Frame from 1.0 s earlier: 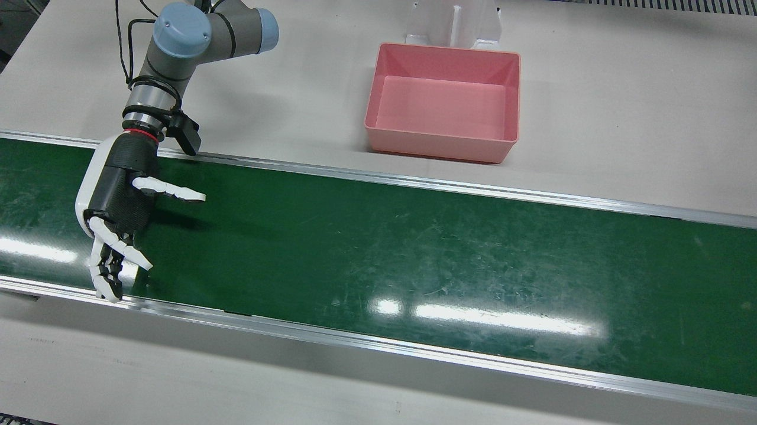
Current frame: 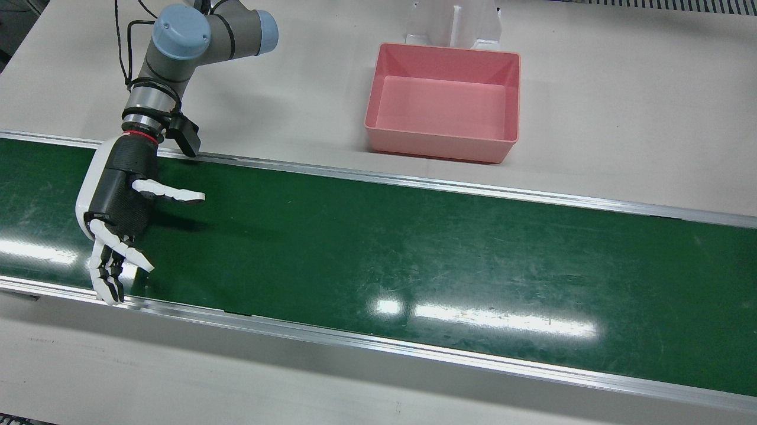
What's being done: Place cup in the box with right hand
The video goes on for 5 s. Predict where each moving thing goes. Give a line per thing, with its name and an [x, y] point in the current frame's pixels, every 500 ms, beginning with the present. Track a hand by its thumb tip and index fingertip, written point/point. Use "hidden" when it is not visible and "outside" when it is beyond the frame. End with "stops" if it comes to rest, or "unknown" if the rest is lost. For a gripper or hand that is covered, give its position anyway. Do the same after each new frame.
blue plastic cup: hidden hidden hidden [637, 298] [560, 286] [483, 275] [412, 265] [346, 256] [279, 247] [227, 235] [183, 222]
five-fingered robot hand: [205, 196]/[153, 268] [203, 198]/[152, 271] [202, 200]/[151, 274] [200, 202]/[149, 277] [198, 201]/[145, 280] [196, 201]/[140, 282] [199, 202]/[145, 282] [206, 204]/[156, 281] [213, 206]/[167, 279] [203, 201]/[161, 272] [183, 193]/[145, 262]

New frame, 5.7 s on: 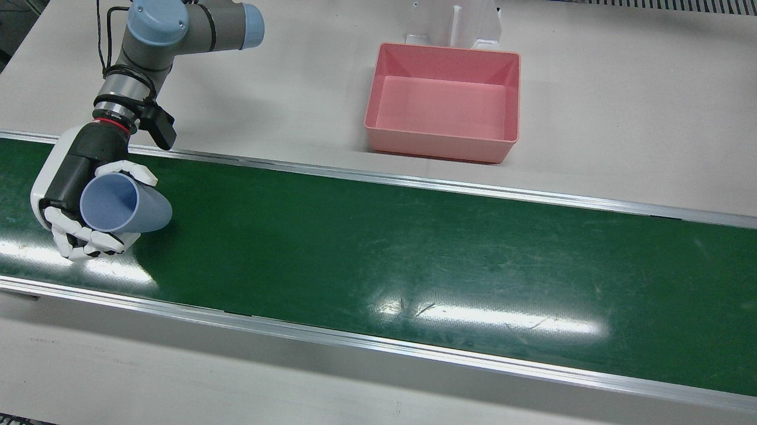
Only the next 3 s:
blue plastic cup: [125, 204] [227, 143] [329, 81] [409, 49] [438, 89] [457, 116] [454, 116]
five-fingered robot hand: [156, 182]/[123, 248] [255, 117]/[235, 178] [353, 51]/[346, 108] [429, 6]/[432, 62] [447, 9]/[452, 76] [428, 16]/[431, 92] [331, 34]/[321, 109]

